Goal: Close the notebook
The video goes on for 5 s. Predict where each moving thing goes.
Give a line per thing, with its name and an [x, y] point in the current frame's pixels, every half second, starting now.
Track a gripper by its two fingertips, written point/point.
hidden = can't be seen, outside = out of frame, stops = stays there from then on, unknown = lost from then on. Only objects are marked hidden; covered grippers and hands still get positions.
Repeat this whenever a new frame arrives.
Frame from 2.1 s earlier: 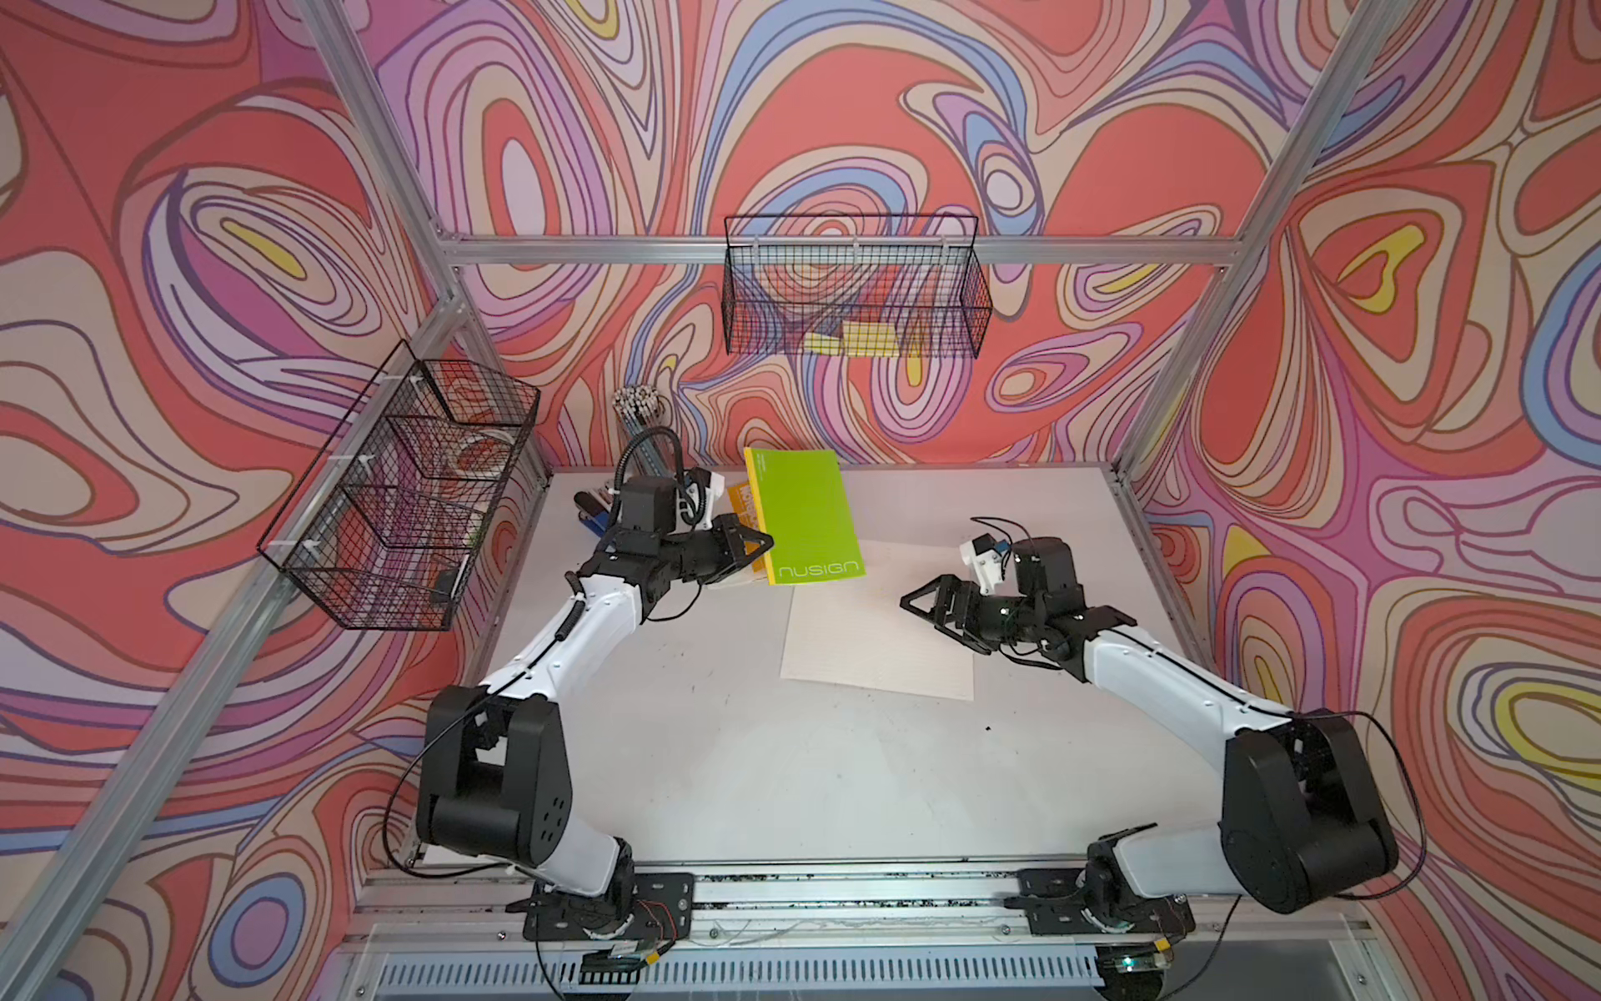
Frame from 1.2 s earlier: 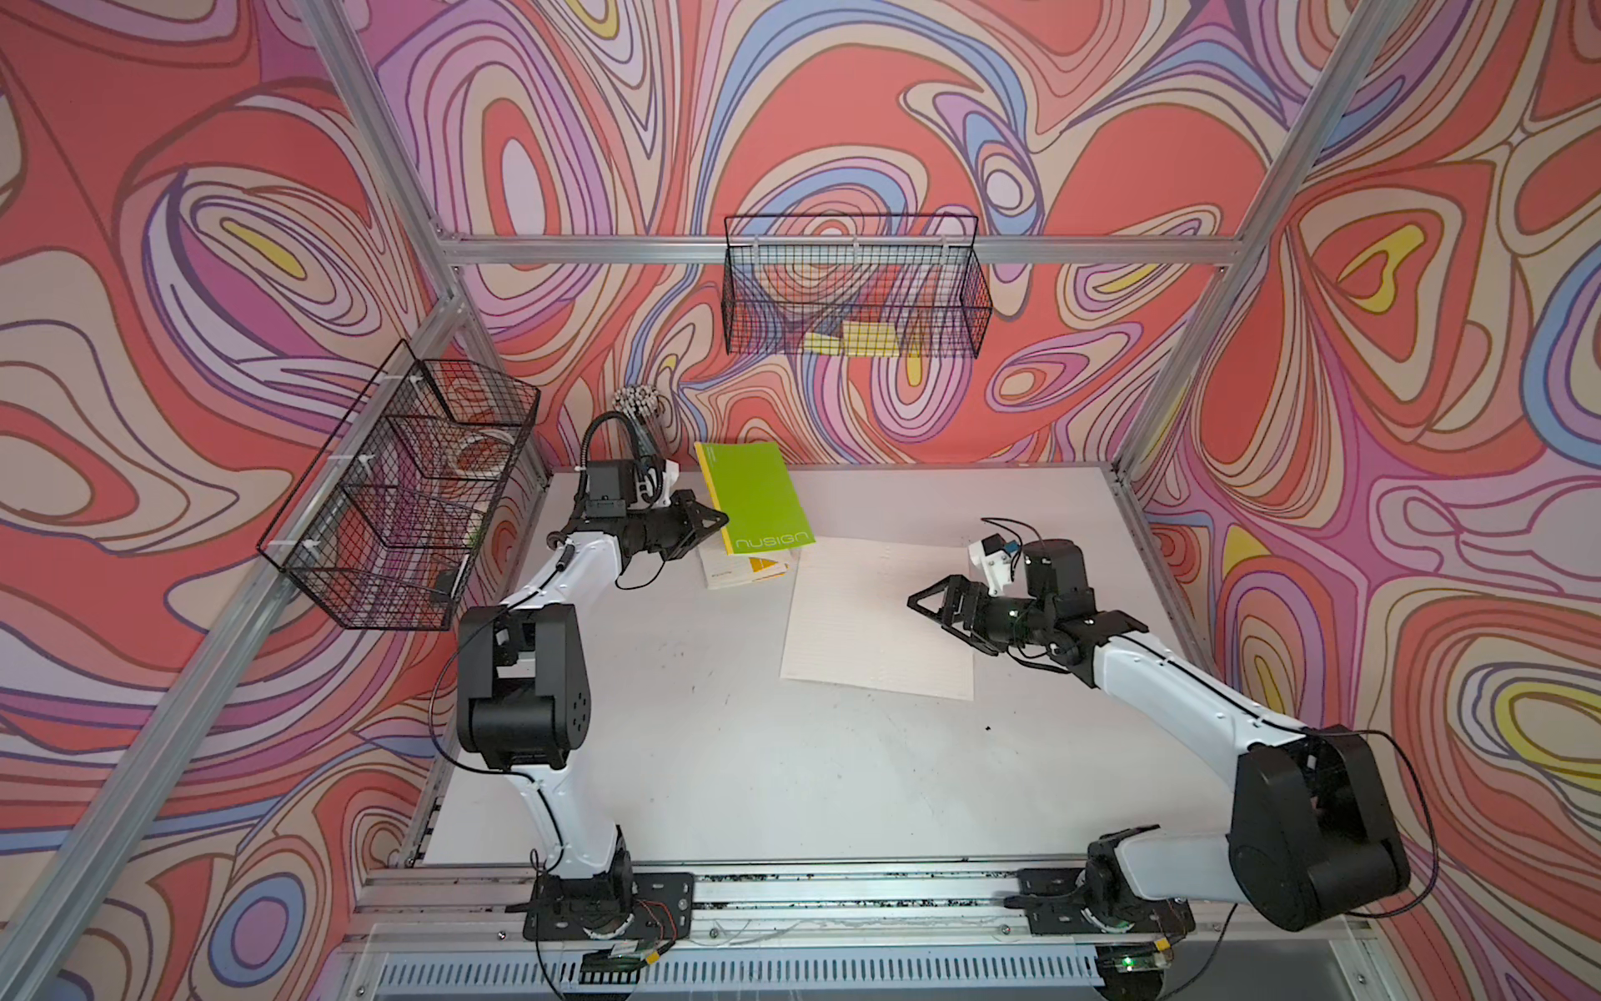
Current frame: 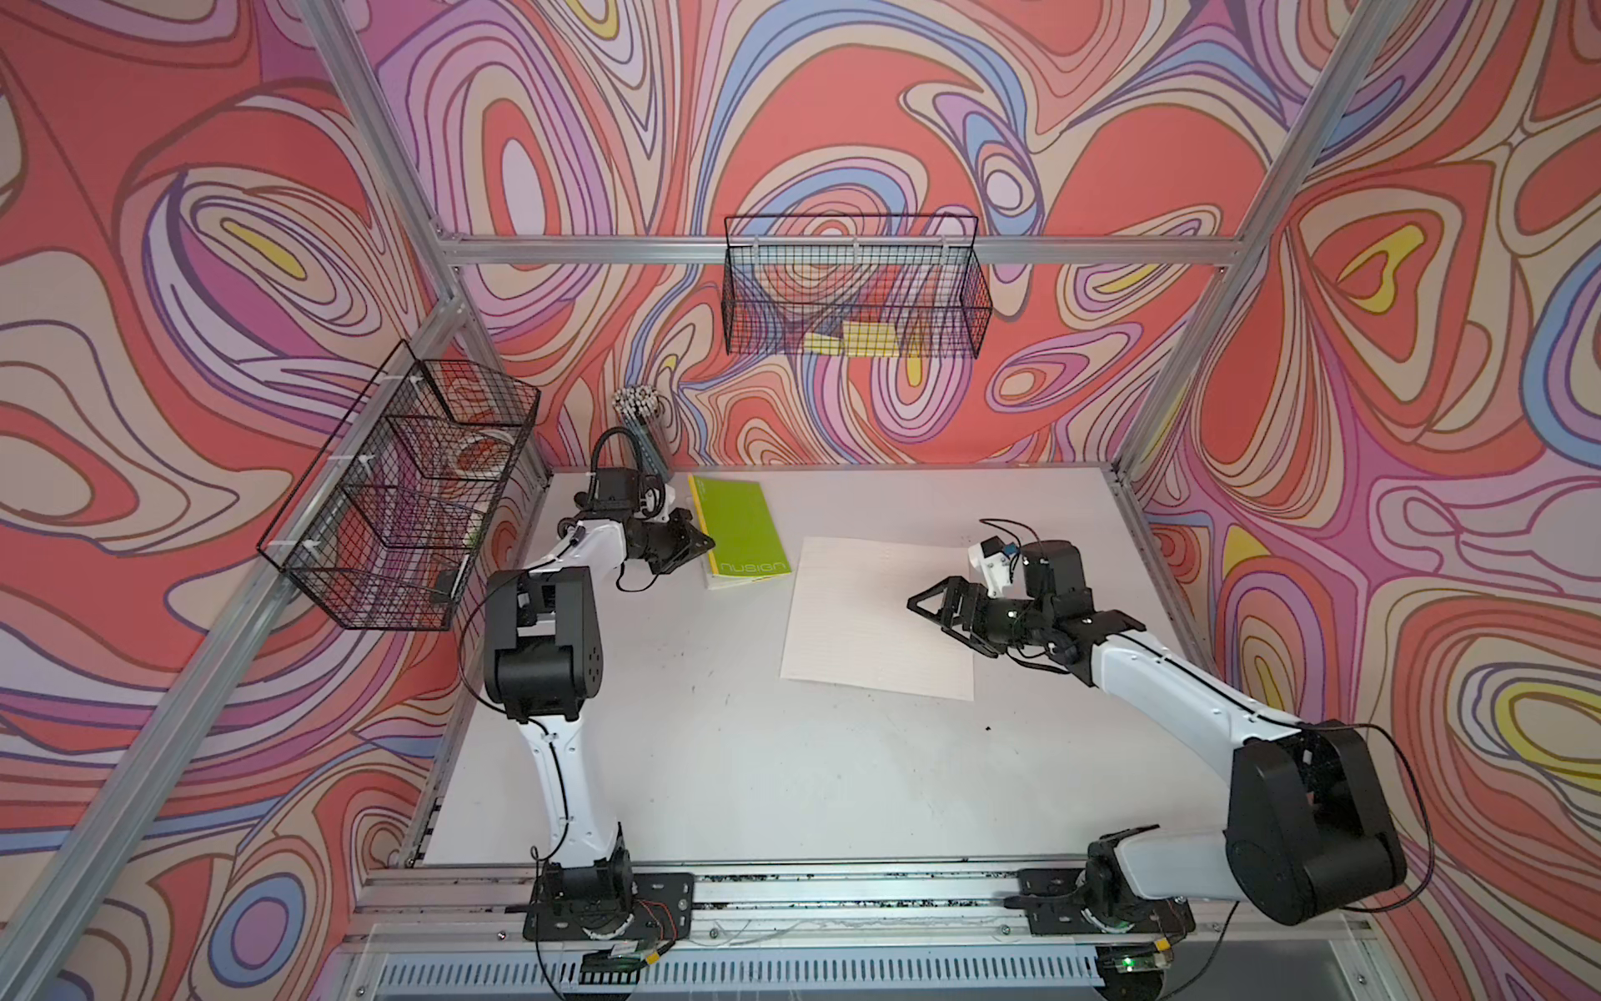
robot's left gripper: [711, 545]/[713, 543] [706, 551]/[708, 550] [705, 555]/[706, 554] [695, 560]/[704, 555] [693, 561]/[703, 555] [696, 551]/[707, 545] [746, 578]/[761, 571] [778, 689]/[794, 676] [811, 696]/[826, 679] [811, 703]/[824, 683] [837, 698]/[846, 678]
robot's right gripper: [910, 603]/[942, 626] [910, 603]/[942, 626] [910, 603]/[943, 626] [911, 606]/[943, 629] [911, 606]/[943, 630] [911, 609]/[944, 633] [910, 604]/[943, 628] [912, 606]/[944, 629] [920, 616]/[951, 642] [921, 623]/[952, 650] [923, 636]/[954, 664]

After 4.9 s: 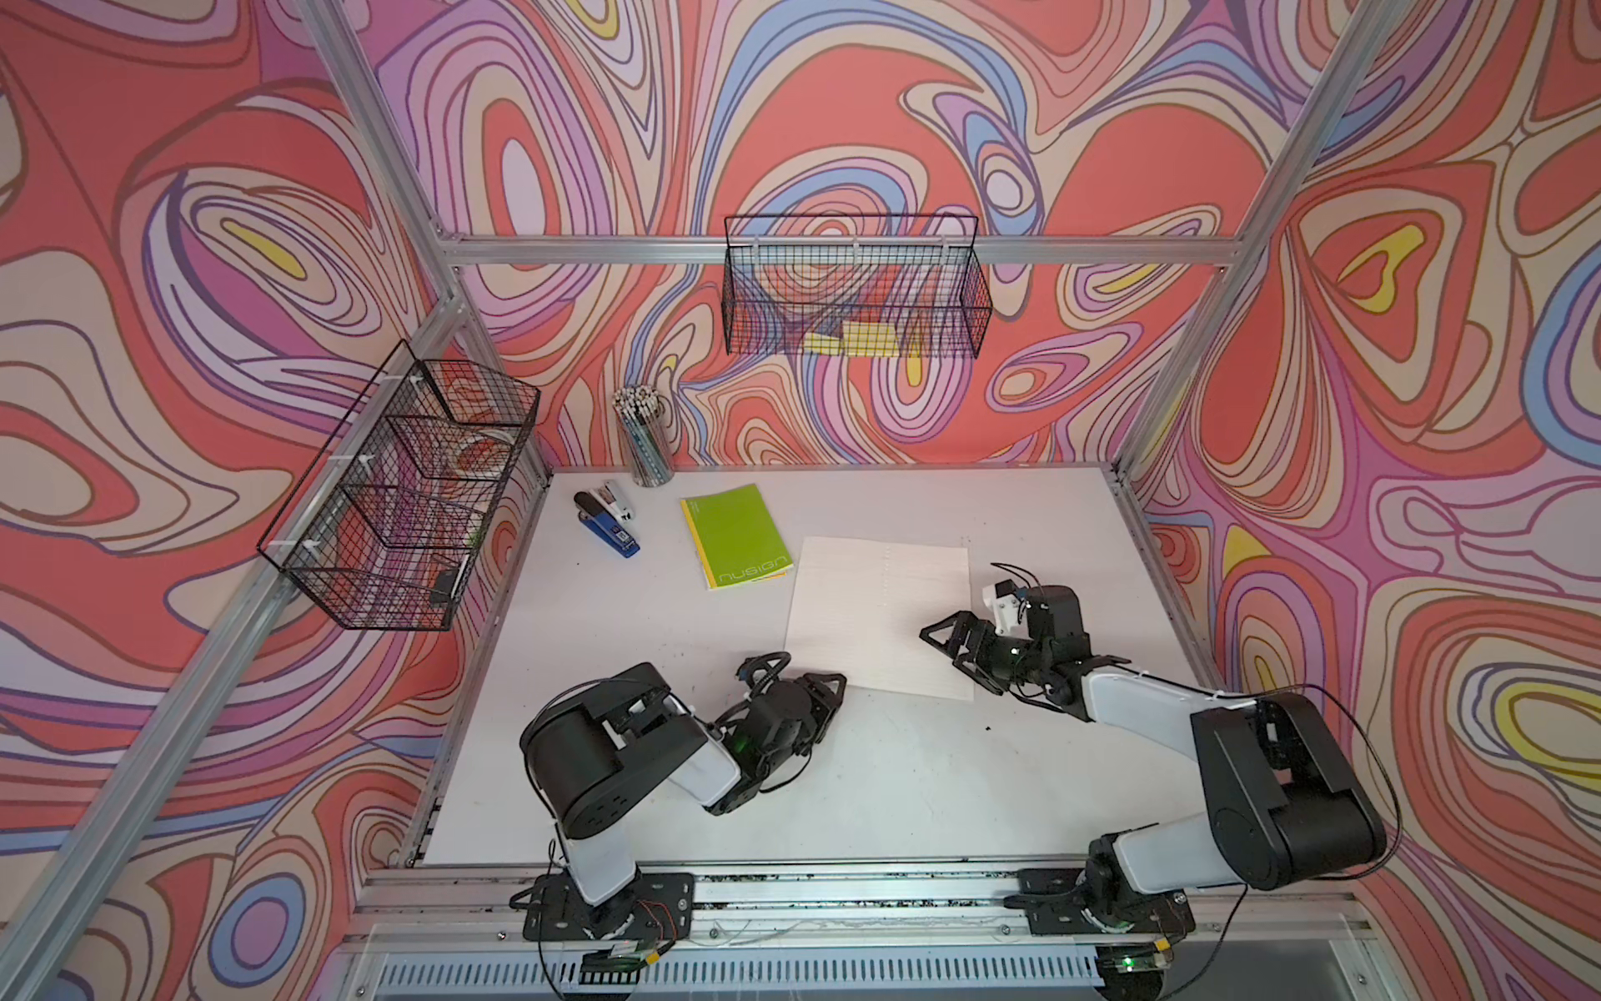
robot's left gripper: [834, 698]/[844, 679] [842, 695]/[849, 676] [843, 685]/[847, 667] [845, 675]/[845, 673] [844, 684]/[844, 683] [830, 698]/[831, 697] [820, 695]/[821, 695] [816, 663]/[817, 663] [786, 660]/[787, 660] [797, 671]/[799, 671] [828, 688]/[829, 689]
robot's right gripper: [922, 633]/[953, 661] [922, 639]/[954, 668] [923, 640]/[955, 669] [924, 642]/[956, 672] [924, 640]/[956, 669] [923, 634]/[955, 662] [923, 627]/[955, 655] [924, 615]/[955, 642] [926, 609]/[958, 637] [925, 597]/[956, 624] [920, 577]/[948, 604]

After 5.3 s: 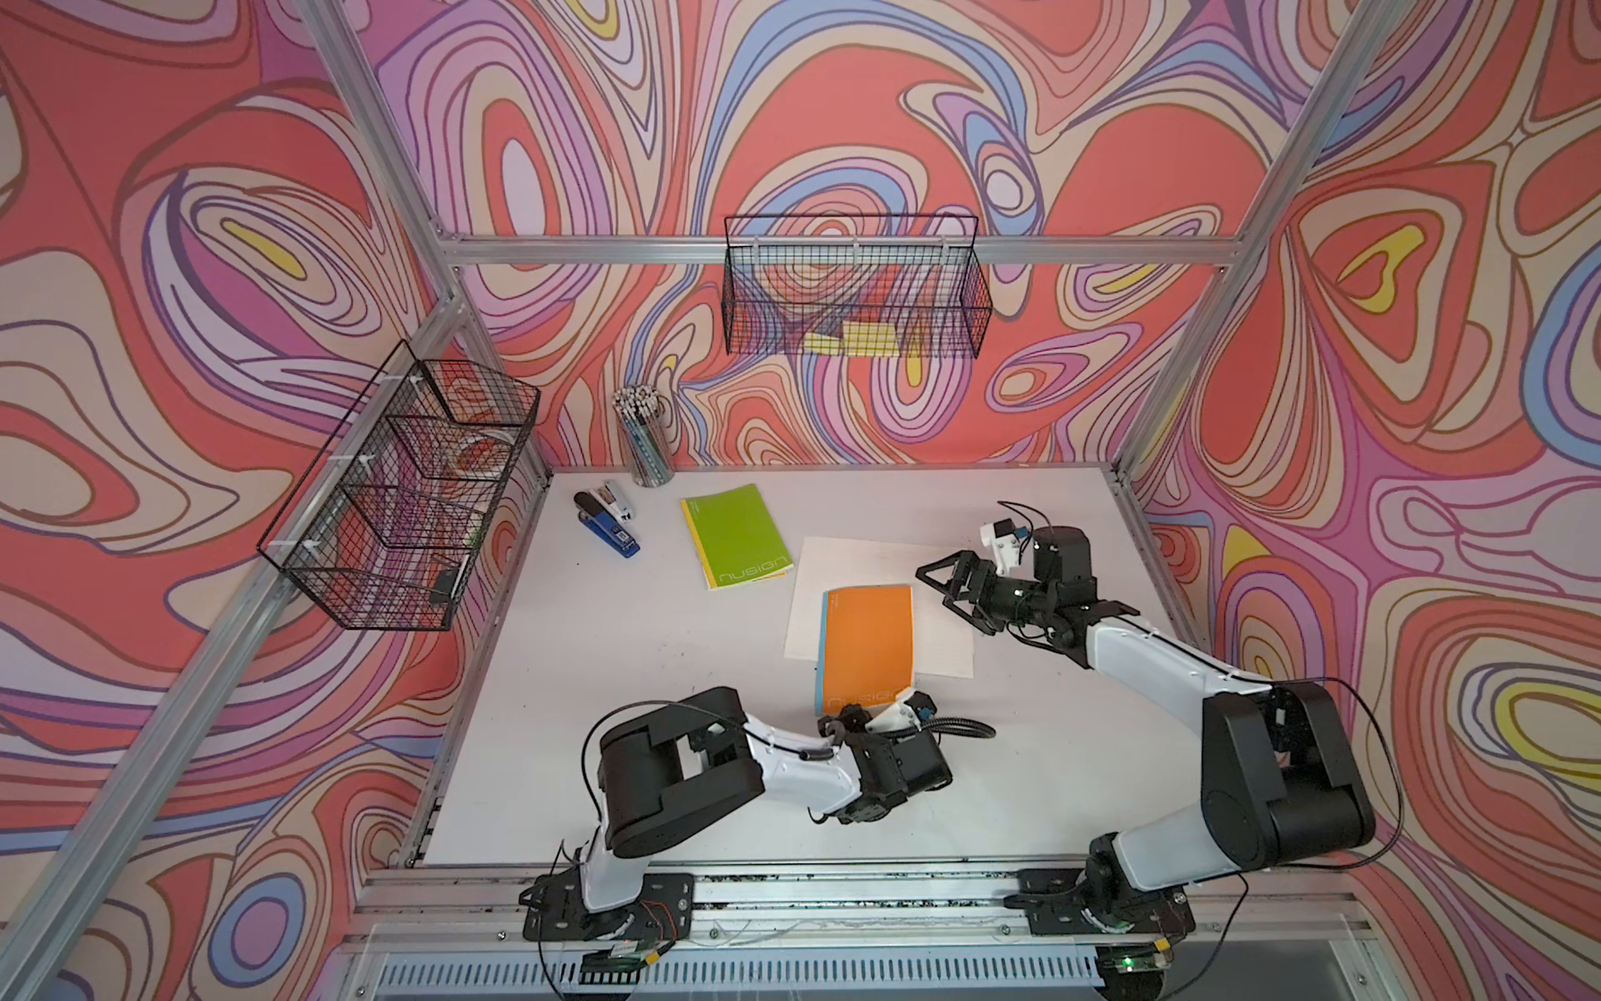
orange notebook with blue spine: [866, 651] [867, 652] [869, 654] [870, 659] [880, 674] stops
robot's left gripper: [848, 707]/[849, 708] [853, 710]/[853, 711] [855, 710]/[856, 711] [854, 708]/[856, 712] [858, 710]/[870, 729] [891, 733]/[910, 763] [888, 738]/[905, 767] [868, 726]/[885, 752] [859, 736]/[877, 767] [831, 691]/[848, 700] [837, 703]/[853, 702]
robot's right gripper: [918, 572]/[944, 600] [889, 584]/[914, 611] [876, 596]/[904, 623] [878, 609]/[908, 637] [878, 616]/[908, 644] [878, 618]/[909, 645] [879, 620]/[911, 646] [889, 642]/[922, 669] stops

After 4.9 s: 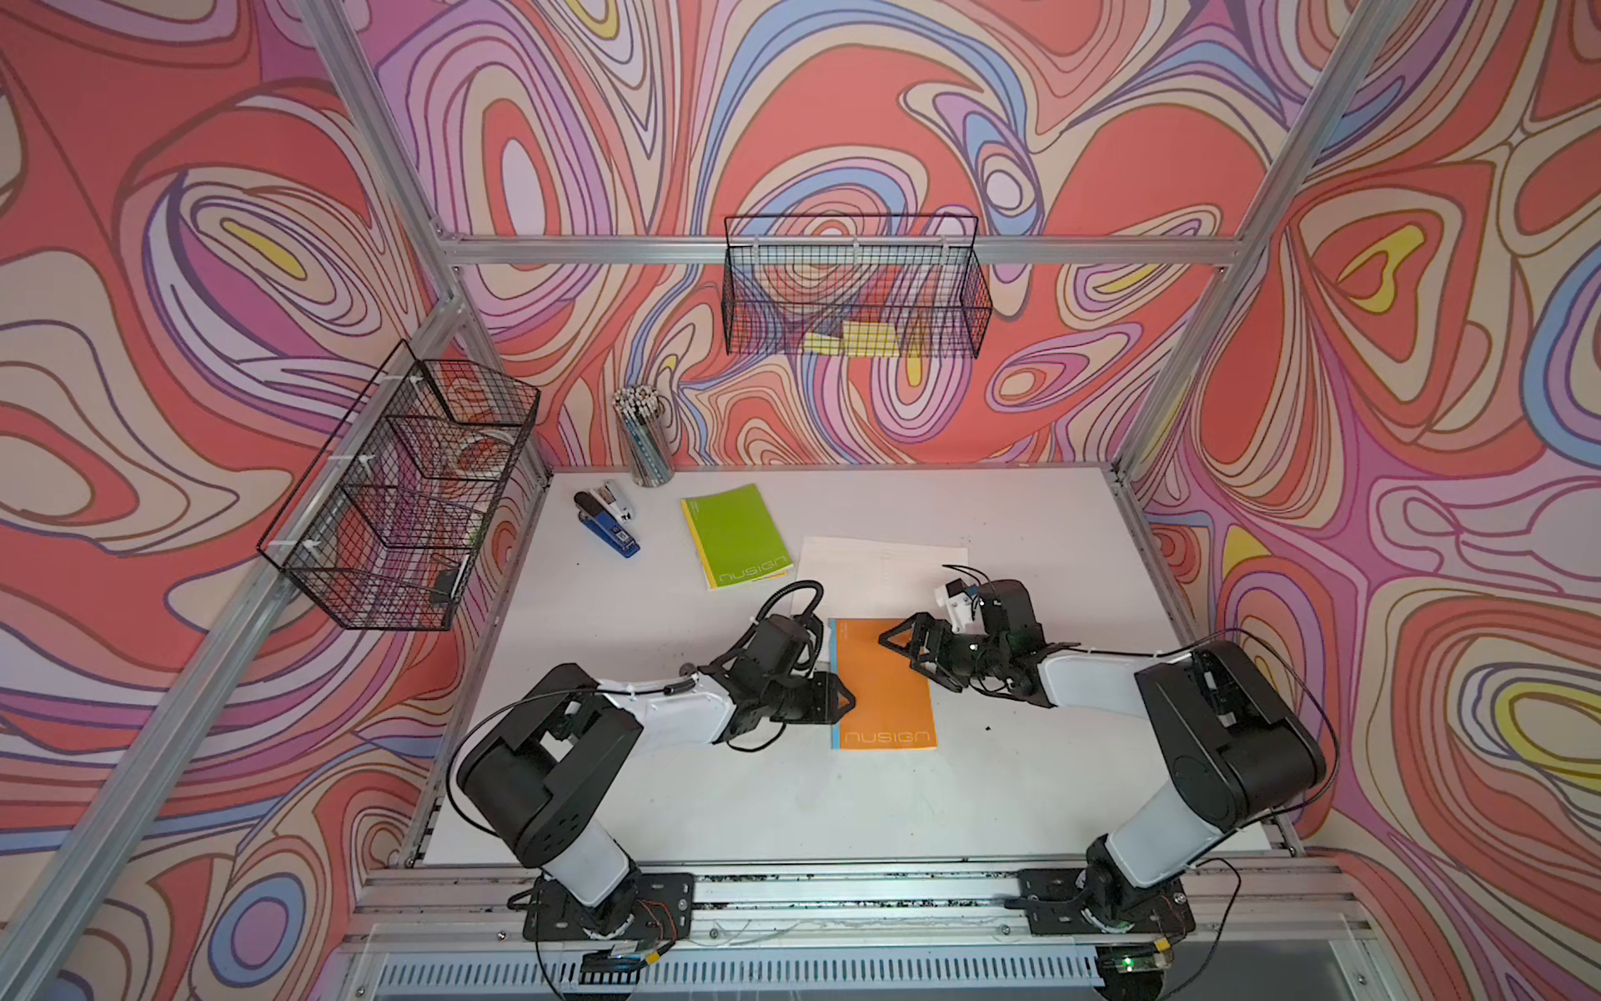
orange notebook with blue spine: [883, 681] [883, 681] [885, 682] [889, 681] [881, 669] [844, 617] [791, 521] [770, 504] [757, 503] [749, 522] [745, 531]
robot's left gripper: [837, 703]/[854, 703] [825, 696]/[841, 692] [840, 688]/[849, 684] [847, 690]/[848, 690] [852, 668]/[853, 667] [806, 628]/[807, 628] [753, 525]/[754, 524] [742, 497]/[743, 496] [726, 505]/[728, 504] [717, 522]/[718, 521] [710, 534]/[712, 533]

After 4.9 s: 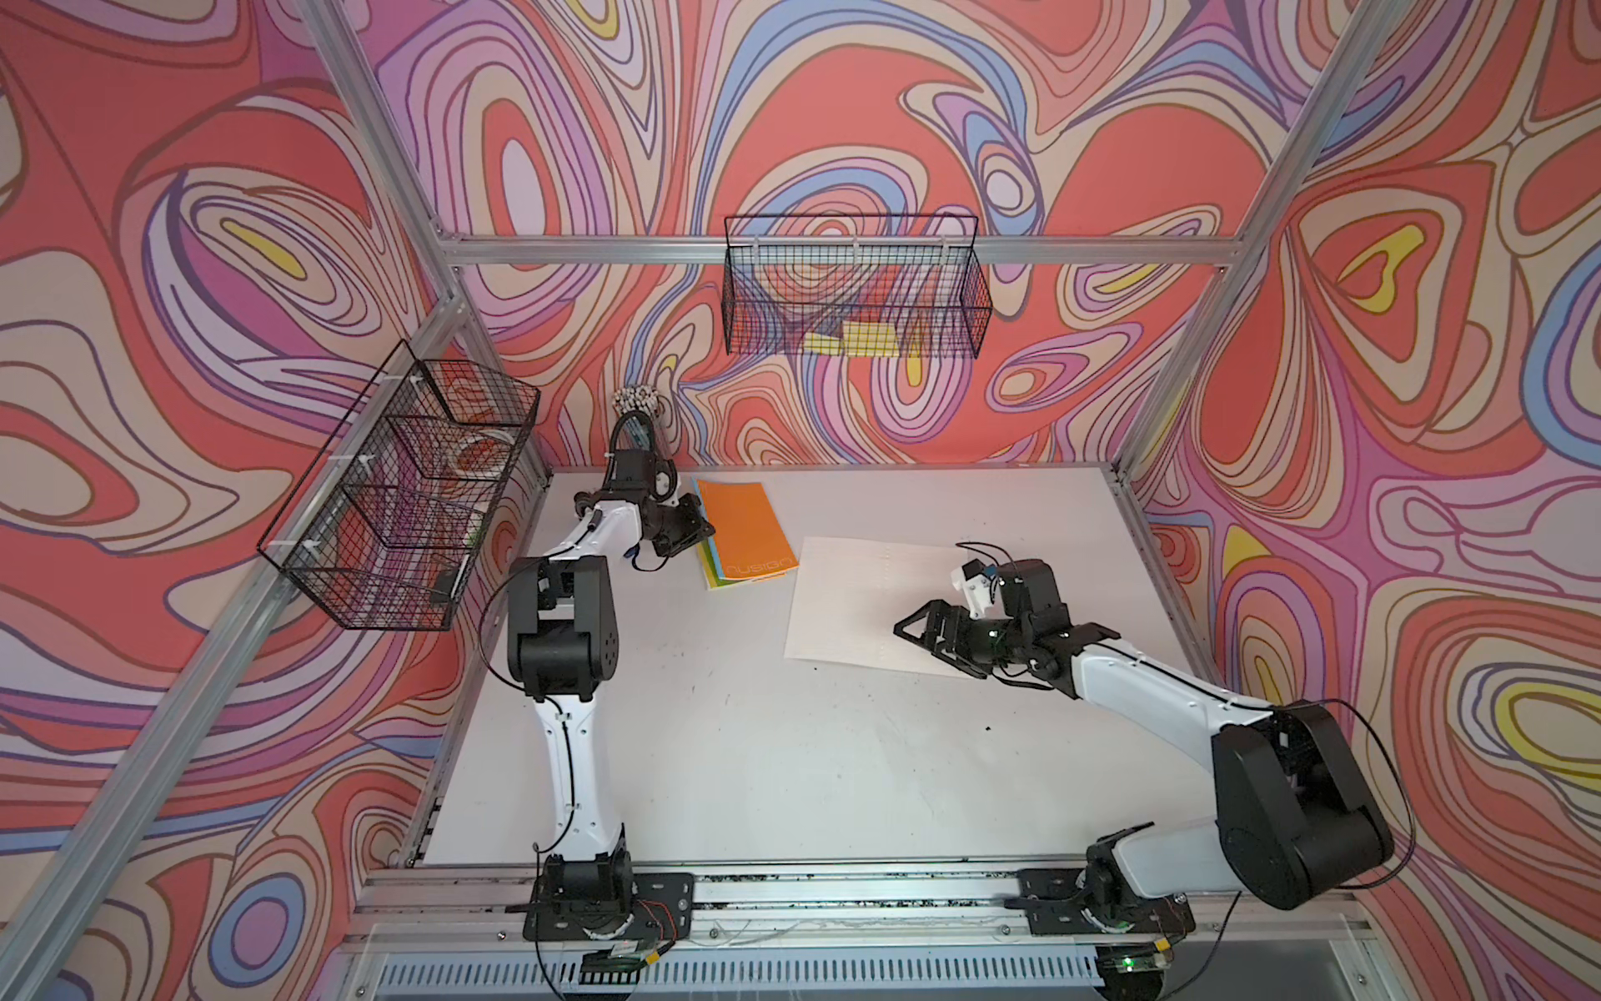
robot's left gripper: [711, 531]/[713, 530] [707, 539]/[709, 538] [701, 541]/[705, 539] [689, 549]/[700, 543] [682, 546]/[694, 540] [747, 598]/[761, 591] [793, 718]/[806, 706] [816, 692]/[824, 677] [827, 680]/[832, 667] [836, 665]/[839, 654] [844, 658]/[847, 647]

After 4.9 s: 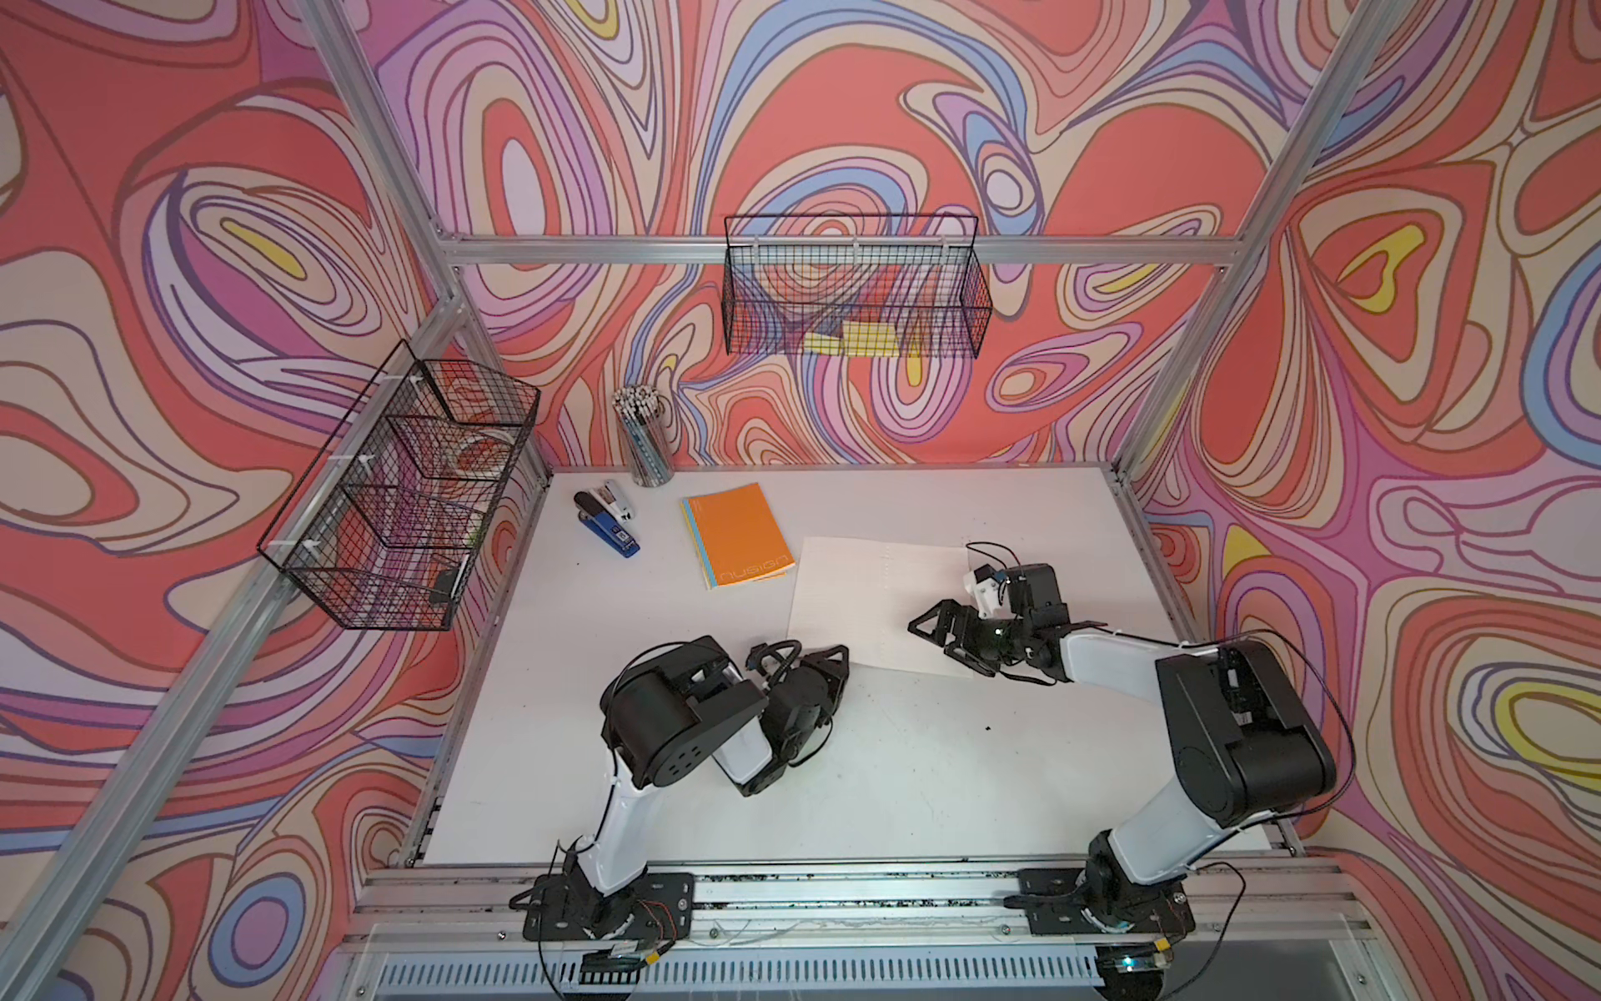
orange notebook with blue spine: [881, 611] [880, 617] [879, 624] [878, 631] [867, 636] [857, 642] [855, 648] [866, 653] [880, 656] [890, 658] [896, 658]
robot's left gripper: [843, 659]/[846, 649] [846, 651]/[846, 650] [841, 658]/[842, 657] [843, 661]/[844, 661] [831, 666]/[832, 666] [807, 660]/[808, 660] [799, 664]/[800, 664] [817, 680]/[818, 681] [849, 684]/[850, 684] [860, 706]/[860, 707] [870, 706]/[871, 707]
robot's right gripper: [911, 627]/[945, 650] [912, 630]/[946, 654] [911, 631]/[946, 655] [913, 618]/[947, 643] [915, 612]/[949, 635] [919, 606]/[954, 629] [921, 605]/[957, 629] [928, 594]/[964, 617] [929, 569]/[965, 592] [923, 552]/[954, 577] [899, 611]/[932, 638]

